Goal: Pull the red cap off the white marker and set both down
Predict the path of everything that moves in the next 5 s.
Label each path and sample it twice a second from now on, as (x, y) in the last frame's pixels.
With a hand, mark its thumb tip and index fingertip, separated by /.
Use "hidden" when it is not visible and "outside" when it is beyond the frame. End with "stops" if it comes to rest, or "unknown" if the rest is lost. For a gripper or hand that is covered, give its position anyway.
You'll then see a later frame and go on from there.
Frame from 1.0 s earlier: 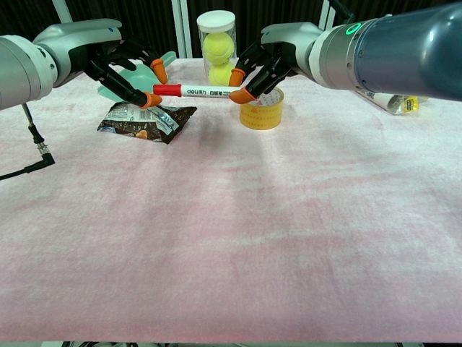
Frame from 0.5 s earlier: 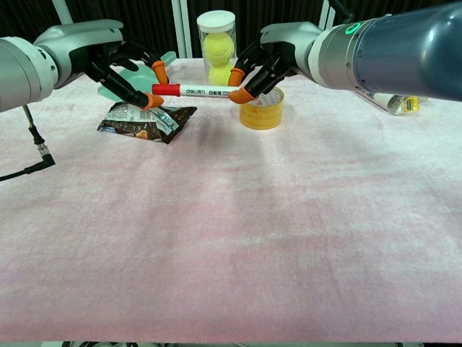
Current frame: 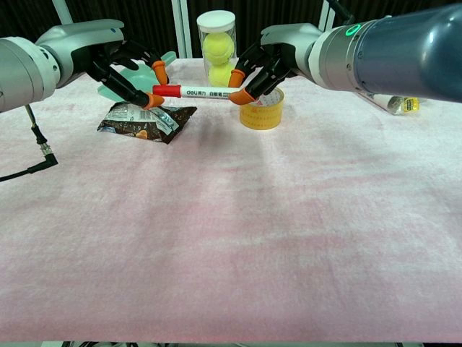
red marker cap: (167, 90) (167, 92) (169, 92) (168, 90) (162, 86) (132, 69) (89, 114) (90, 159) stops
white marker: (214, 93) (214, 95) (216, 96) (218, 94) (224, 88) (270, 74) (322, 108) (318, 132) (323, 144) (321, 163) (323, 170)
left robot hand: (162, 100)/(165, 84) (162, 98)/(164, 85) (166, 99)/(169, 88) (166, 96)/(168, 85) (160, 92)/(161, 81) (130, 75)/(131, 64) (86, 120)/(90, 110) (90, 160)/(109, 106) (71, 95)/(100, 31) (55, 66)/(85, 0) (33, 66)/(63, 0)
right robot hand: (230, 96)/(233, 87) (230, 99)/(234, 90) (231, 100)/(235, 91) (235, 98)/(238, 89) (245, 94)/(248, 85) (289, 80)/(292, 72) (341, 114)/(343, 106) (336, 138)/(338, 130) (340, 148)/(342, 140) (338, 168)/(339, 159) (364, 147)/(361, 100)

